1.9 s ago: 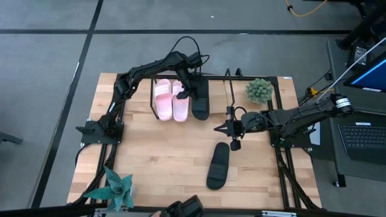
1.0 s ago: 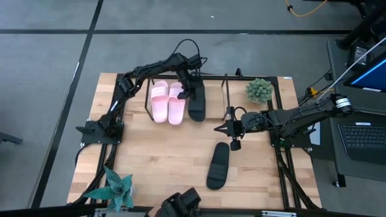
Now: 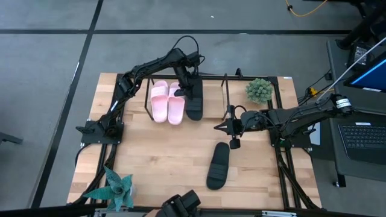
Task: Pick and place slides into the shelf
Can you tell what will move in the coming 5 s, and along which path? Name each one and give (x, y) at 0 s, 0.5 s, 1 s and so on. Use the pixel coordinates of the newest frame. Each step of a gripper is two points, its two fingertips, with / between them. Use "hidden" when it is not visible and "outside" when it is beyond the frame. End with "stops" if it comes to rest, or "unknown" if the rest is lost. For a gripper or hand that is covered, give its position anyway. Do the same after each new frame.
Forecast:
robot's left gripper: (192, 100)/(192, 100) (192, 102)/(192, 102) (191, 103)/(191, 103) (191, 101)/(191, 101) (192, 97)/(192, 98) (191, 97)/(191, 98) (192, 96)/(192, 97) (191, 93)/(190, 96) (191, 87)/(190, 90) (197, 81)/(195, 85) (204, 104)/(201, 108)

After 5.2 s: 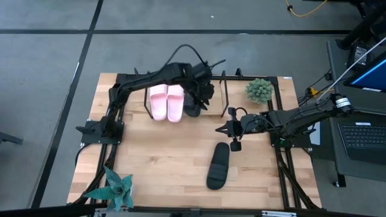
robot's left gripper: (208, 105)/(206, 109) (204, 107)/(204, 112) (179, 107)/(179, 112) (168, 107)/(169, 112) (168, 109)/(169, 114) (168, 109)/(169, 114) (168, 110)/(169, 115) stops
robot's right gripper: (216, 131)/(216, 131) (216, 134)/(216, 134) (215, 134)/(215, 134) (210, 128)/(210, 127) (213, 123)/(213, 122) (215, 147)/(215, 146) (217, 155)/(217, 155) (217, 163)/(217, 163) (219, 177)/(219, 177) (221, 185)/(221, 184) (218, 185)/(220, 179)

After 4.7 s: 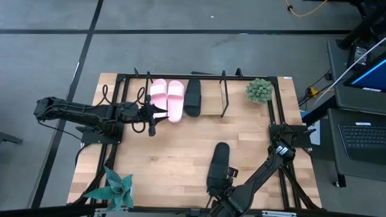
robot's right gripper: (220, 184)/(220, 182) (217, 186)/(219, 178) (215, 182)/(217, 176) (218, 178)/(220, 171) (218, 178)/(220, 171) (219, 177)/(221, 170) stops

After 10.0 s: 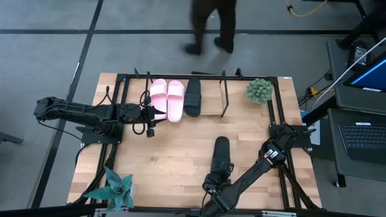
black slide sandal: (220, 160) (220, 160) (221, 159) (222, 158) (221, 156) (221, 156) (220, 155) (214, 156) (210, 159) (205, 140) (199, 121)
robot's right gripper: (219, 176)/(221, 170) (218, 174)/(220, 167) (221, 170)/(223, 164) (220, 170)/(223, 164) (219, 167)/(221, 162) (220, 165)/(220, 164) (219, 164)/(219, 164) (217, 161)/(217, 161) (215, 156)/(215, 156) (213, 149)/(213, 149) (210, 131)/(210, 131)

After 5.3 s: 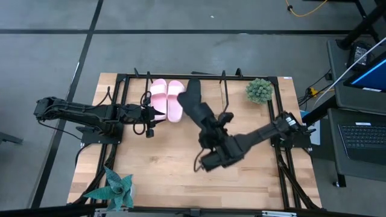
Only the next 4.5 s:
black slide sandal: (195, 110) (200, 93) (205, 93) (210, 92) (212, 96) (210, 98) (209, 99) stops
robot's right gripper: (208, 116)/(208, 116) (210, 96)/(210, 96) (213, 90)/(213, 90) (217, 90)/(217, 90) (218, 92)/(218, 92) (217, 94)/(217, 94) (215, 98)/(215, 98) (210, 108)/(210, 108) (210, 107)/(210, 107) (215, 103)/(215, 103)

